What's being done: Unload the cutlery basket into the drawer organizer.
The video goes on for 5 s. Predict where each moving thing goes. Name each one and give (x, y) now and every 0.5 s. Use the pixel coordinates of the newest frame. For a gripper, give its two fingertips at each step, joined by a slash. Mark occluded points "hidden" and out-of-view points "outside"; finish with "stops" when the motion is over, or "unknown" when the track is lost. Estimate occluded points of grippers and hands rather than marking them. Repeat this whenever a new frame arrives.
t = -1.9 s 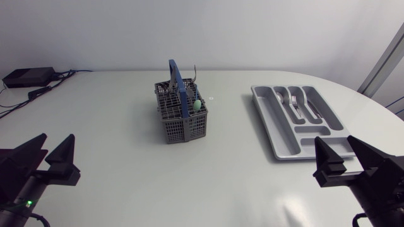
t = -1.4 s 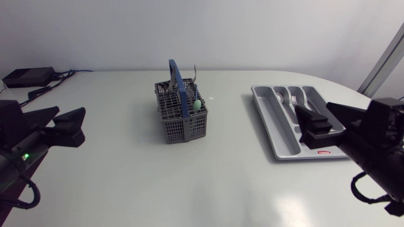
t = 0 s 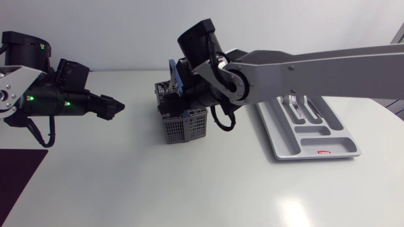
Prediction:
gray cutlery basket with blue handle: (181, 110) (181, 110) (191, 125) (200, 131) (201, 131) (201, 130) (201, 127) (200, 125) stops
metal table knife: (172, 91) (172, 91) (182, 108) (198, 110) (198, 110) (199, 109) (201, 108) stops
metal spoon: (164, 96) (164, 96) (172, 110) (180, 118) (180, 118) (179, 120) (178, 124) (176, 128) stops
robot's left gripper: (108, 106)/(130, 113) (112, 104)/(134, 113) (112, 104)/(134, 114) (133, 107)/(151, 114) (163, 101)/(170, 104) (173, 109)/(179, 111) (165, 123)/(170, 126) (159, 129)/(165, 134) (157, 110)/(169, 122) (187, 106)/(200, 123) (201, 112)/(211, 128)
robot's right gripper: (171, 107)/(190, 99) (178, 105)/(184, 102) (200, 123)/(205, 120) (219, 117)/(241, 99) (242, 147)/(246, 143) (228, 150)/(231, 148) (234, 132)/(236, 130) (236, 118)/(239, 116) (248, 108)/(265, 99) (250, 122)/(268, 111) (252, 133)/(269, 119)

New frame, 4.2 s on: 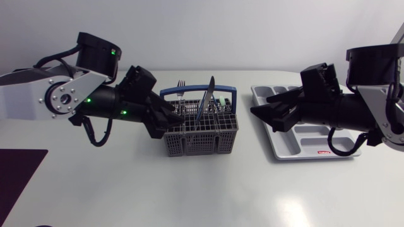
metal table knife: (203, 107) (203, 107) (203, 106) (202, 106) (201, 106) (202, 106) (203, 107) (202, 106) (200, 103) (200, 100) (201, 96)
robot's left gripper: (175, 113)/(187, 130) (194, 109)/(206, 126) (201, 112)/(211, 126) (197, 104)/(207, 118) (197, 106)/(209, 120) (198, 113)/(209, 124) (203, 117)/(207, 121) (203, 117)/(206, 119) (202, 109)/(205, 112) (203, 103)/(206, 106) (203, 102)/(207, 104)
robot's right gripper: (249, 111)/(266, 101) (251, 129)/(269, 116) (252, 134)/(269, 120) (252, 137)/(268, 123) (252, 140)/(268, 126) (252, 140)/(268, 126) (251, 141)/(268, 127) (248, 142)/(265, 127) (229, 147)/(244, 130) (215, 142)/(230, 126) (209, 141)/(225, 124)

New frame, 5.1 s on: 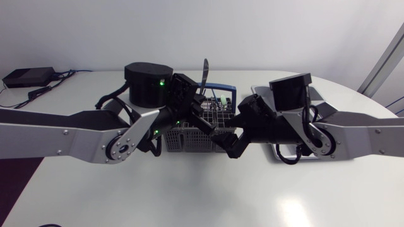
metal table knife: (201, 96) (199, 89) (199, 82) (212, 81) (229, 89) (235, 89) (236, 89) (235, 91) (270, 89) (314, 87) (330, 84)
robot's left gripper: (202, 100)/(206, 103) (200, 93)/(204, 96) (203, 90)/(207, 92) (220, 93)/(223, 96) (234, 104)/(237, 107) (241, 103)/(244, 106) (241, 104)/(245, 106) (240, 103)/(246, 108) (233, 92)/(253, 107) (206, 90)/(226, 108) (198, 95)/(216, 113)
robot's right gripper: (210, 140)/(225, 124) (207, 144)/(223, 128) (205, 139)/(221, 124) (223, 127)/(239, 110) (231, 131)/(245, 112) (229, 126)/(238, 115) (229, 119)/(231, 117) (230, 119)/(231, 118) (259, 116)/(259, 115) (308, 106)/(309, 106) (326, 99)/(327, 99)

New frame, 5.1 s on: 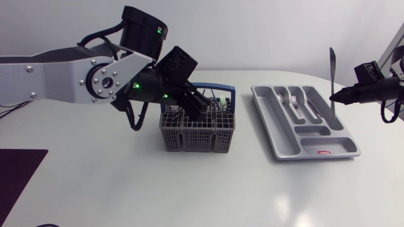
metal table knife: (333, 84) (331, 96) (323, 104) (318, 110) (318, 111) (318, 111) (318, 111) (318, 111) (318, 111) (318, 111) hidden
robot's left gripper: (196, 94)/(214, 113) (195, 94)/(213, 113) (194, 96)/(212, 115) (193, 97)/(211, 116) (191, 92)/(209, 111) (191, 98)/(208, 114) (193, 103)/(208, 115) (198, 100)/(207, 107) (202, 103)/(206, 106) (200, 101)/(204, 104) (212, 100)/(215, 103)
robot's right gripper: (329, 100)/(329, 100) (328, 110)/(329, 110) (323, 114)/(324, 114) (318, 112)/(333, 112) (304, 105)/(322, 102) (290, 113)/(309, 108) (290, 115)/(308, 110) (287, 116)/(305, 110) (286, 119)/(305, 113) (284, 119)/(302, 112) (277, 120)/(294, 112)

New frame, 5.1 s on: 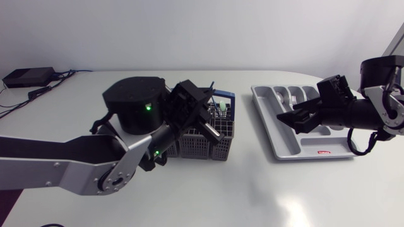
blue straw: (202, 110) (212, 108) (222, 107) (225, 106) (225, 108) (231, 109) (262, 113) (284, 117) (284, 119) (280, 130) (279, 137)
robot's left gripper: (213, 94)/(217, 98) (217, 84)/(221, 88) (231, 95)/(234, 97) (235, 94)/(238, 96) (235, 95)/(238, 97) (231, 93)/(240, 98) (185, 53)/(202, 55) (163, 74)/(180, 87) (167, 98)/(178, 120) (168, 112)/(175, 138) (170, 116)/(177, 136)
robot's right gripper: (275, 118)/(292, 109) (261, 125)/(274, 109) (236, 127)/(247, 111) (219, 126)/(228, 114) (219, 124)/(221, 120) (219, 122)/(220, 122) (257, 126)/(258, 126) (287, 125)/(287, 124) (285, 125)/(286, 125) (276, 125)/(282, 125) (274, 123)/(291, 121)

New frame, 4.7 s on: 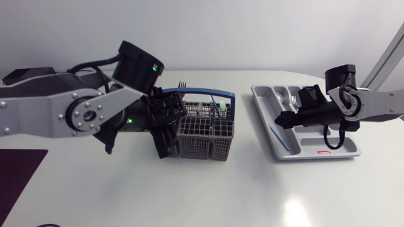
metal spoon: hidden hidden hidden hidden hidden hidden hidden (172, 108) (179, 105) (193, 104) (209, 104)
robot's left gripper: (171, 113)/(178, 138) (169, 113)/(176, 131) (172, 118)/(179, 134) (173, 122)/(179, 137) (169, 123)/(176, 137) (172, 125)/(175, 131) (171, 121)/(173, 124) (170, 103)/(172, 106) (169, 93)/(172, 96) (205, 99)/(208, 102) (215, 99)/(217, 101)
robot's right gripper: (274, 123)/(287, 121) (274, 123)/(292, 121) (275, 123)/(293, 120) (275, 125)/(292, 122) (275, 125)/(292, 122) (275, 124)/(293, 121) (274, 125)/(292, 122) (271, 123)/(289, 119) (260, 118)/(277, 112) (242, 124)/(256, 111) (222, 125)/(243, 109)

